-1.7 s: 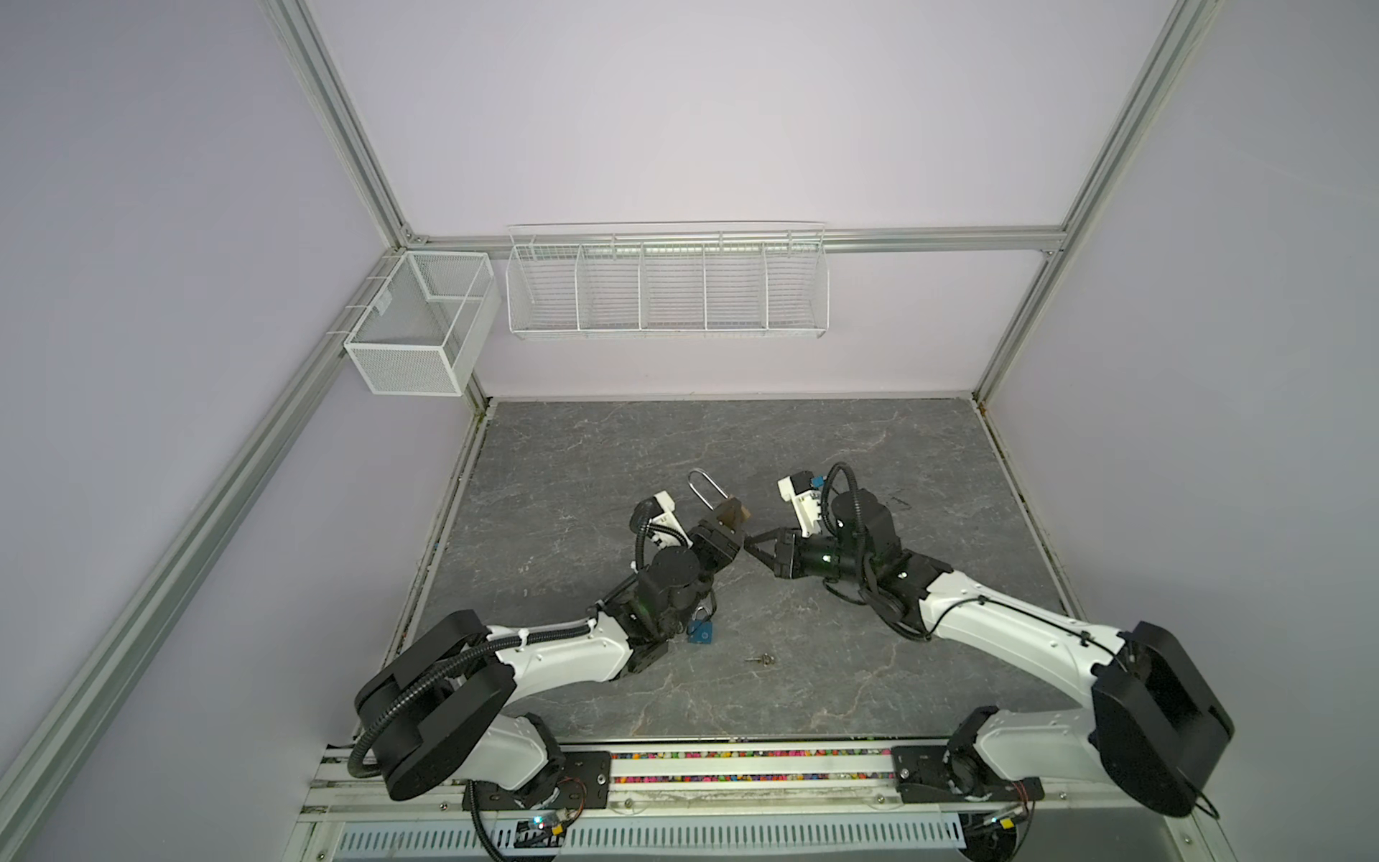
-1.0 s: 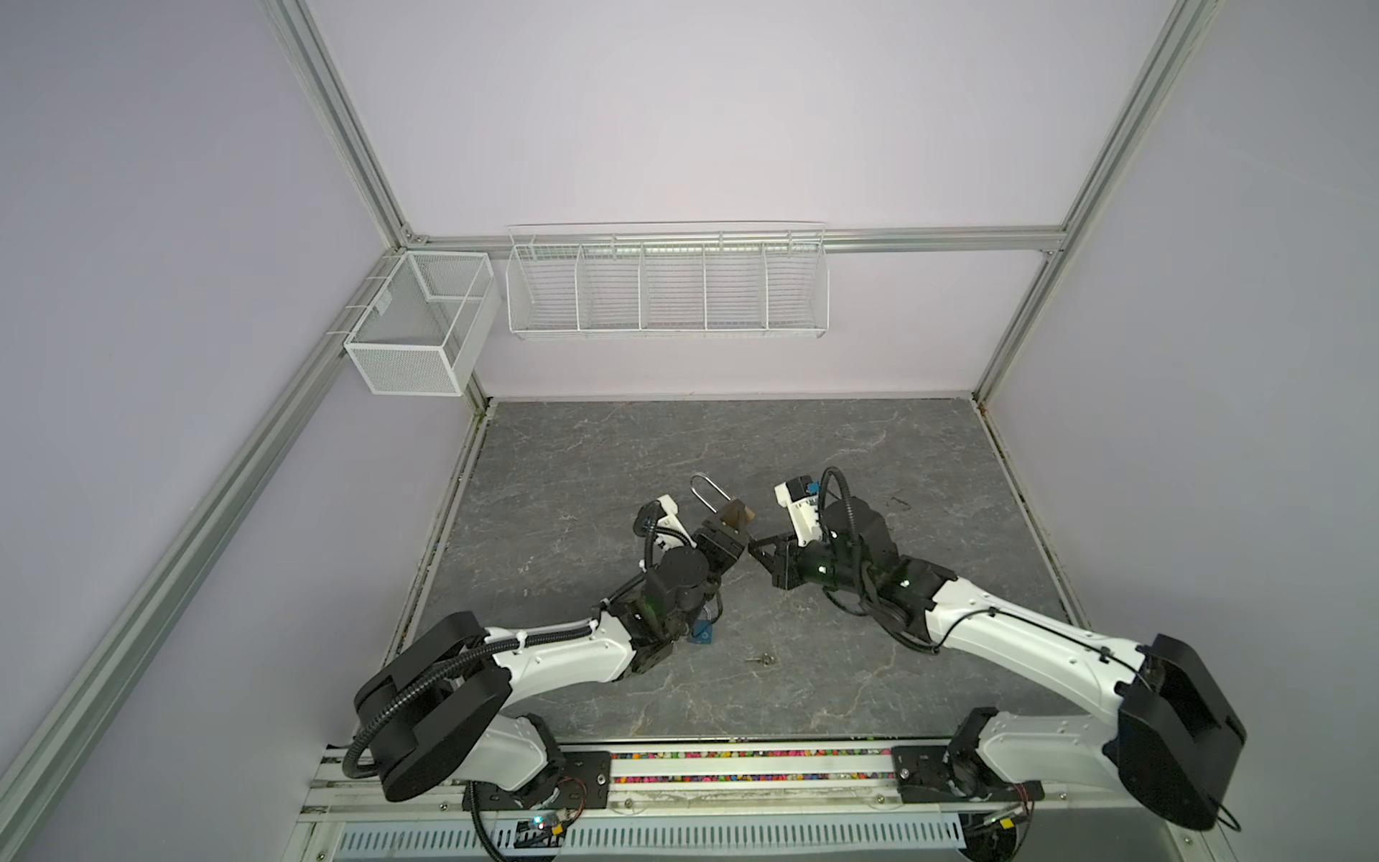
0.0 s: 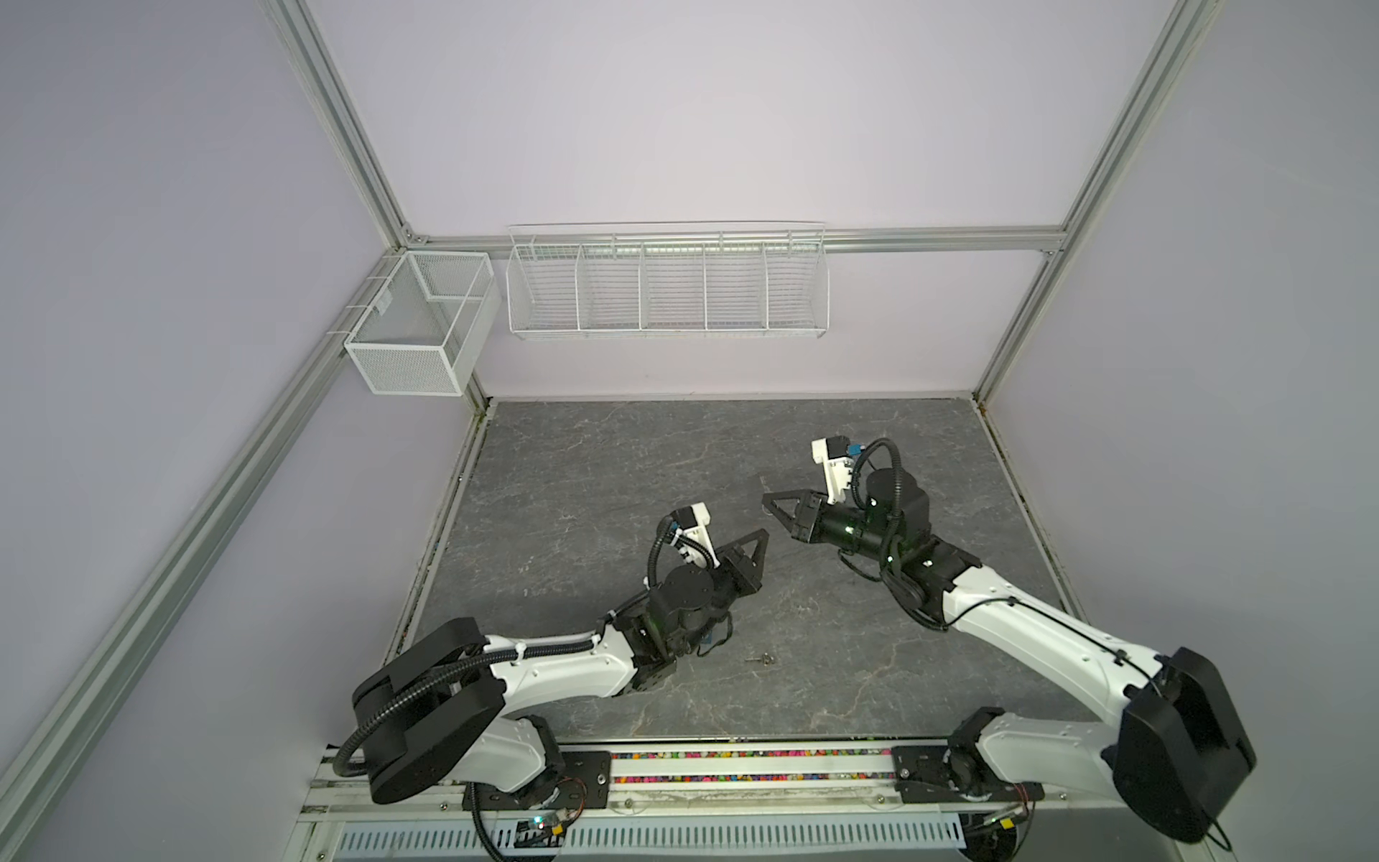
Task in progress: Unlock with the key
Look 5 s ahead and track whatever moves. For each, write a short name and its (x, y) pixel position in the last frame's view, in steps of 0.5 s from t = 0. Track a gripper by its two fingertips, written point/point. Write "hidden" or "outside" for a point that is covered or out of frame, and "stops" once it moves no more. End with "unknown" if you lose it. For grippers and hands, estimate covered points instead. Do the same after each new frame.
small silver key: (765, 496) (778, 528) (790, 560) (798, 575) (822, 581) (826, 585) (829, 587) (834, 588) (838, 586) (823, 580) (826, 578)
robot's left gripper: (764, 534)/(765, 533) (692, 524)/(720, 512) (637, 632)/(682, 601) (655, 600)/(695, 564) (714, 512)/(755, 490) (670, 607)/(720, 587) (689, 598)/(734, 573) (677, 545)/(719, 520) (661, 523)/(709, 504) (637, 518)/(688, 494) (672, 549)/(714, 523)
robot's right gripper: (763, 498)/(765, 498) (789, 548)/(791, 548) (796, 574)/(798, 574) (799, 579)/(801, 578) (820, 580)/(822, 580) (826, 588)/(828, 587) (831, 586)/(833, 585) (836, 591)/(838, 590) (838, 589)/(840, 589) (825, 583)/(826, 582) (826, 583)/(827, 582)

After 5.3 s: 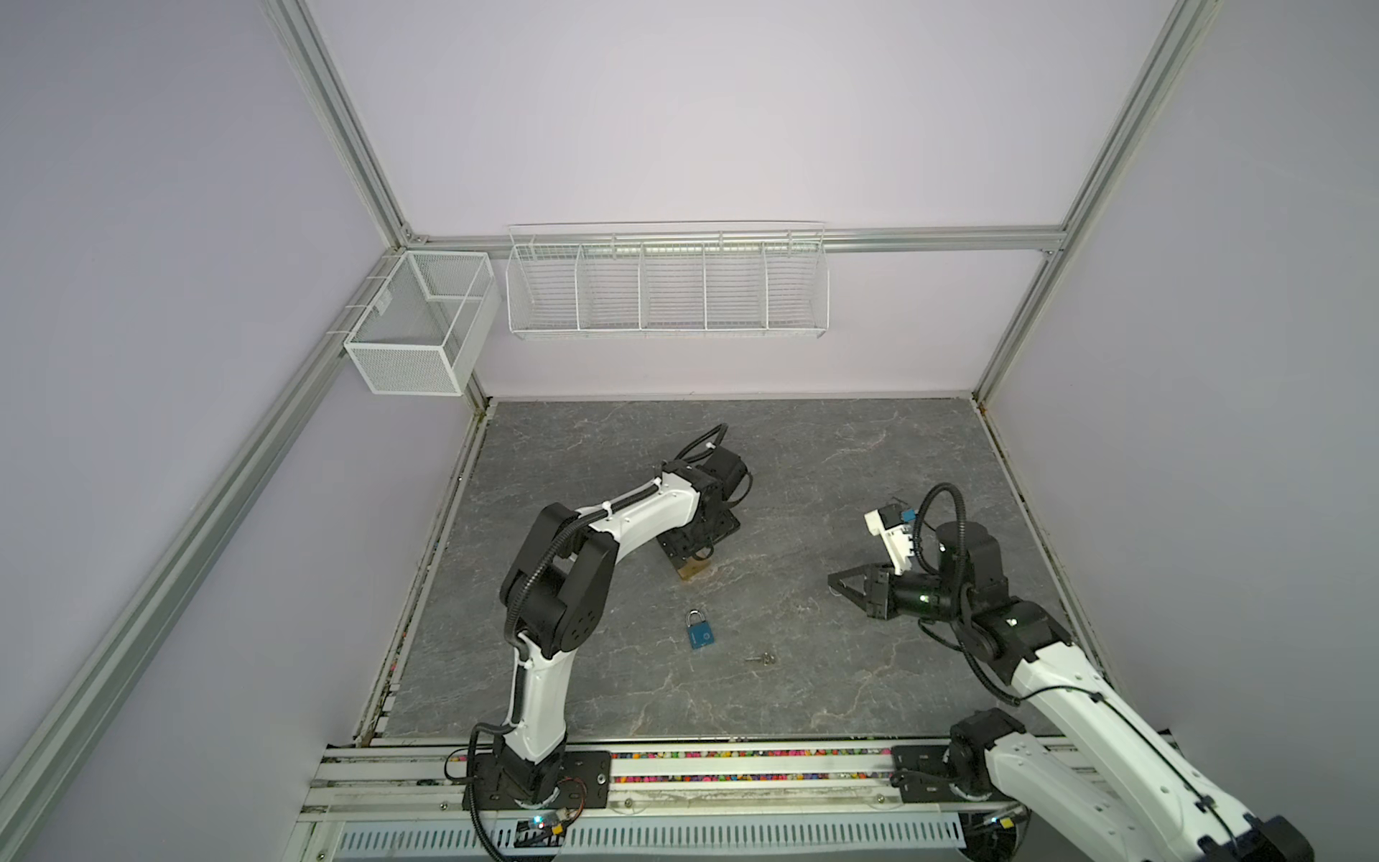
brass padlock with long shackle: (687, 558) (688, 558) (689, 558) (692, 558) (705, 551) (724, 536) (735, 524) stops
small silver key: (827, 578) (830, 576) (832, 574) (834, 573) (818, 575) (786, 577) (763, 575) (761, 565) stops
robot's left gripper: (681, 559)/(719, 534) (672, 579)/(710, 555) (672, 577)/(703, 558) (688, 565)/(704, 554) (702, 562)/(723, 549) (731, 561)/(746, 542) (735, 546)/(746, 526) stops
robot's right gripper: (829, 580)/(830, 580) (829, 578)/(831, 578) (832, 577)/(833, 577) (836, 575)/(837, 575) (828, 574)/(829, 574) (788, 572)/(790, 572) (764, 577)/(765, 577) (761, 568)/(763, 567) stops

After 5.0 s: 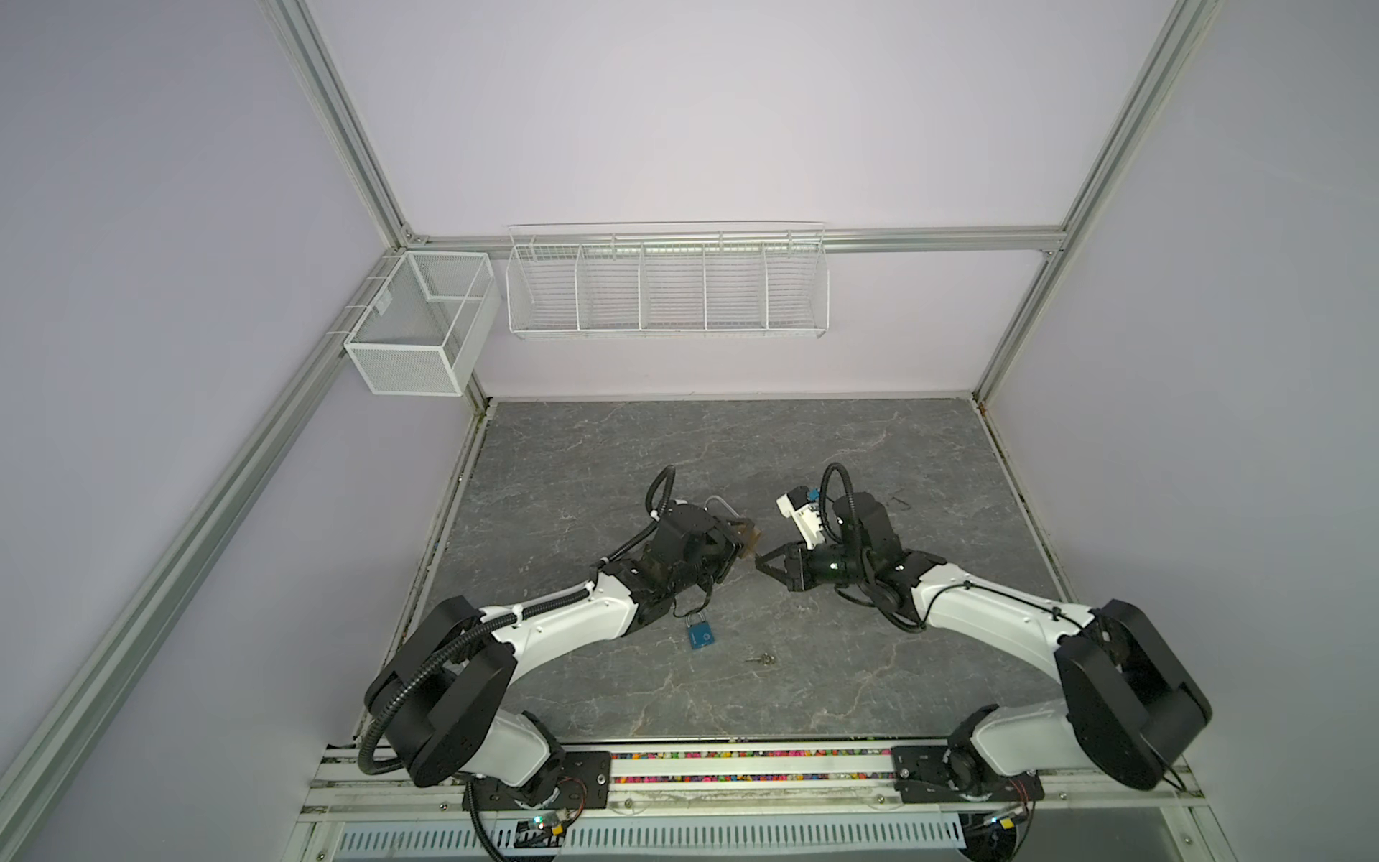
brass padlock with long shackle: (737, 526) (739, 526) (740, 527) (747, 527) (753, 530) (754, 534) (752, 534) (750, 534) (765, 544) (778, 556) (780, 558)
robot's left gripper: (737, 547)/(749, 528) (738, 550)/(752, 533) (735, 552)/(750, 534) (744, 551)/(759, 533) (750, 560)/(765, 542) (753, 559)/(767, 541) (746, 562)/(761, 544) (748, 556)/(761, 537) (753, 535)/(754, 533) (725, 521)/(744, 508) (718, 527)/(748, 528)
robot's right gripper: (755, 564)/(756, 564) (757, 565)/(758, 565) (756, 565)/(757, 564) (762, 561)/(763, 561) (764, 565)/(765, 566) (764, 554)/(777, 554) (777, 549)/(785, 547) (763, 561)/(771, 559) (764, 563)/(770, 562) (797, 573)/(822, 573) (786, 584)/(809, 594)

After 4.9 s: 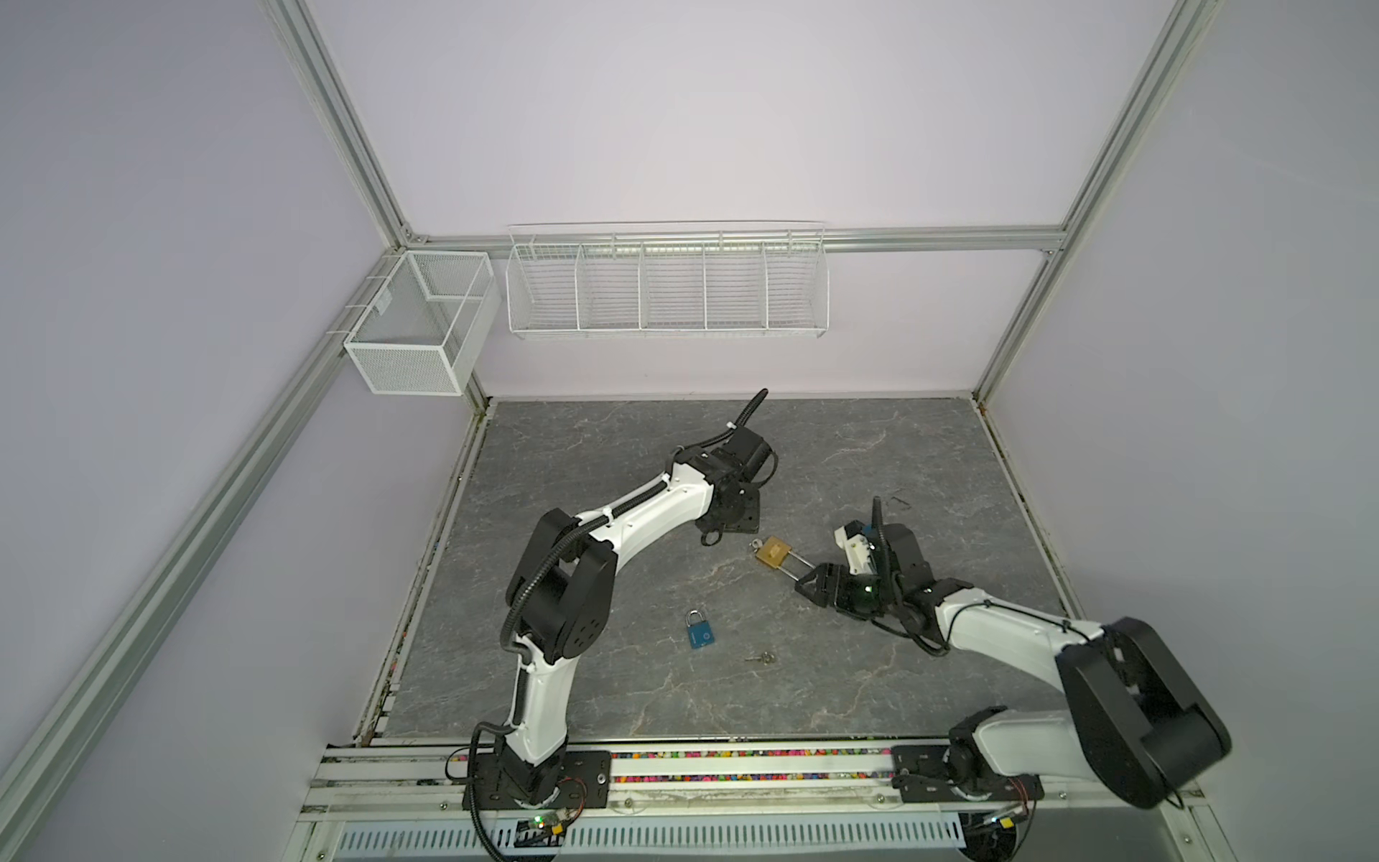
small silver key: (754, 543) (750, 558) (767, 580) (767, 580) (767, 580) (767, 580) (768, 580) (774, 580) (780, 571) (802, 558) (804, 560)
robot's left gripper: (723, 523)/(751, 524) (705, 525)/(738, 524) (735, 536)/(772, 541) (767, 534)/(806, 546) (755, 556)/(795, 571) (759, 560)/(797, 575) (769, 560)/(795, 572) (767, 567)/(792, 571) (762, 562)/(786, 554) (780, 550)/(800, 535) (786, 552)/(806, 537)
robot's right gripper: (795, 586)/(819, 596) (780, 560)/(803, 573) (801, 537)/(824, 548) (859, 568)/(885, 581) (858, 576)/(884, 590) (858, 576)/(884, 590) (861, 574)/(887, 588) (854, 574)/(877, 586) (809, 592)/(824, 598) (801, 570)/(810, 571) (803, 560)/(812, 560)

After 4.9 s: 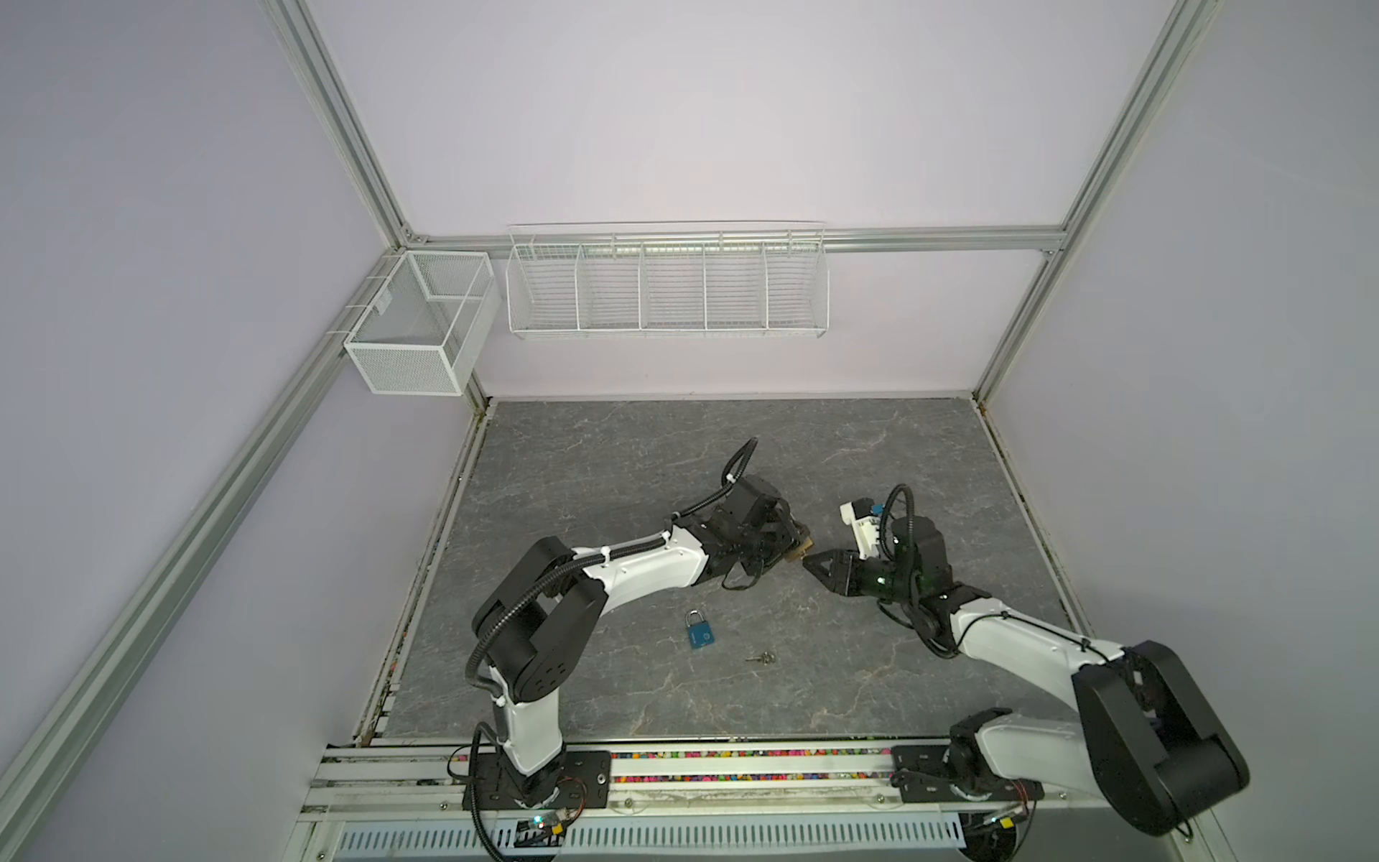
brass padlock with long shackle: (791, 541) (793, 541) (795, 541) (790, 536) (785, 524) (780, 511) (778, 500) (782, 504) (774, 534) (768, 558) (773, 555)
small silver key: (804, 560) (806, 560) (808, 560) (804, 560) (799, 551) (793, 539) (791, 530) (793, 532) hidden hidden hidden
robot's left gripper: (786, 550)/(805, 535) (787, 551)/(806, 535) (789, 551)/(808, 535) (788, 552)/(805, 536) (783, 541)/(800, 527) (779, 528)/(795, 516) (777, 517)/(791, 506) (781, 520)/(796, 509) (763, 528)/(786, 523) (745, 566)/(768, 578) (752, 565)/(774, 579)
robot's right gripper: (803, 562)/(811, 562) (804, 562)/(810, 562) (804, 560)/(808, 560) (804, 562)/(805, 562) (797, 554)/(798, 554) (790, 542)/(791, 542) (788, 531)/(788, 532) (789, 529)/(792, 534) (817, 544)/(838, 544) (807, 532)/(828, 530) (787, 528)/(804, 526)

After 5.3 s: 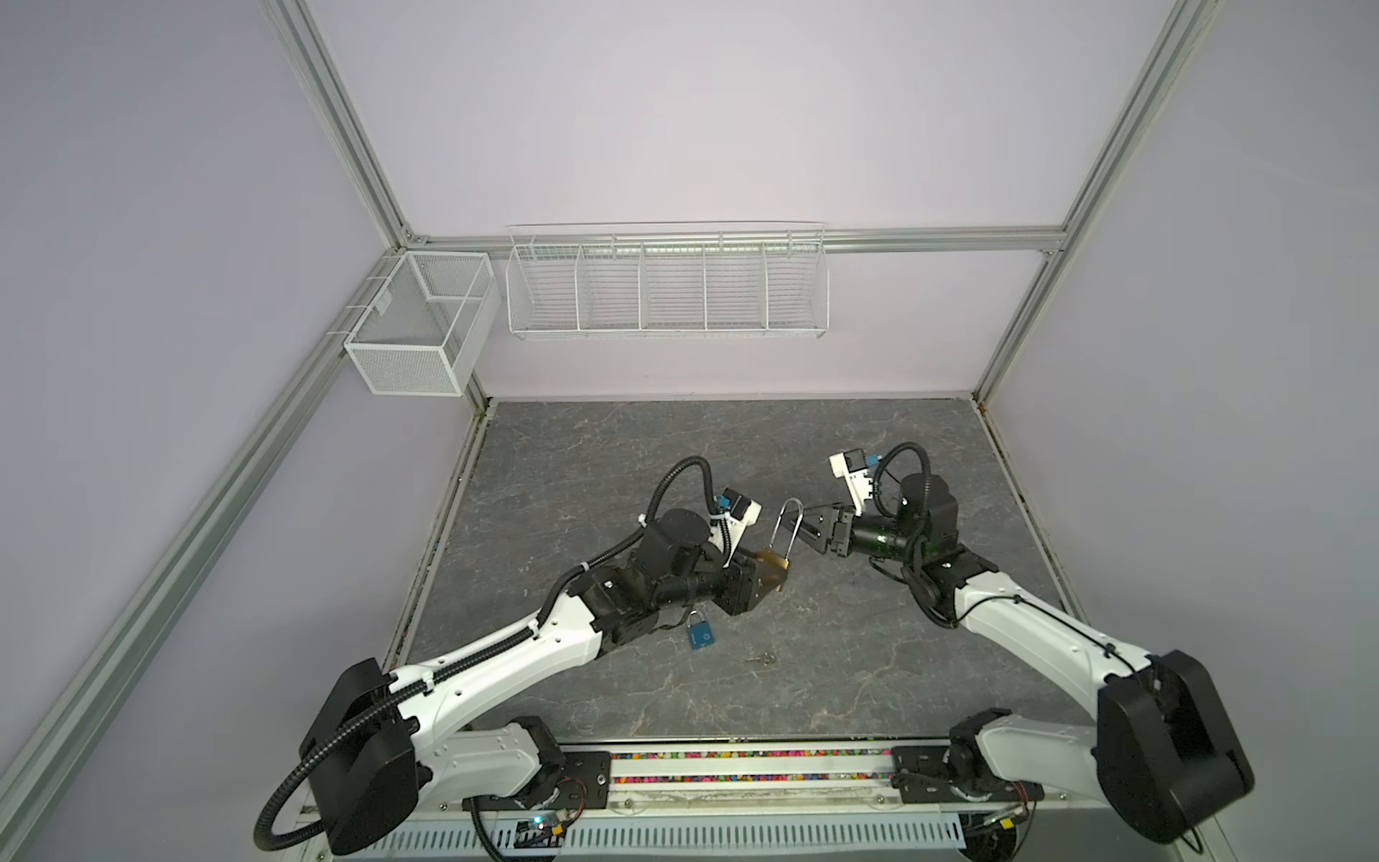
brass padlock with long shackle: (776, 554) (766, 549) (750, 522) (715, 517) (679, 519) (659, 508) stops
small keys on a ring: (763, 659) (763, 659) (763, 659) (763, 659) (763, 659) (763, 659) (763, 659) (763, 659) (763, 659) (766, 644) (775, 606)
robot's left gripper: (759, 559)/(781, 573) (757, 555)/(779, 568) (721, 537)/(748, 547) (680, 537)/(705, 543) (644, 516)/(651, 516) (647, 539)/(679, 536) (671, 645)/(705, 637) (668, 645)/(698, 635) (665, 645)/(696, 635) (688, 619)/(715, 605) (753, 586)/(758, 561)
robot's right gripper: (780, 519)/(790, 516) (771, 513)/(786, 515) (790, 528)/(815, 530) (805, 546)/(831, 546) (813, 555)/(841, 553) (811, 589)/(840, 585) (772, 672)/(794, 660) (760, 656)/(776, 646) (765, 655)/(773, 649) (771, 630)/(773, 629) (778, 589)/(780, 588)

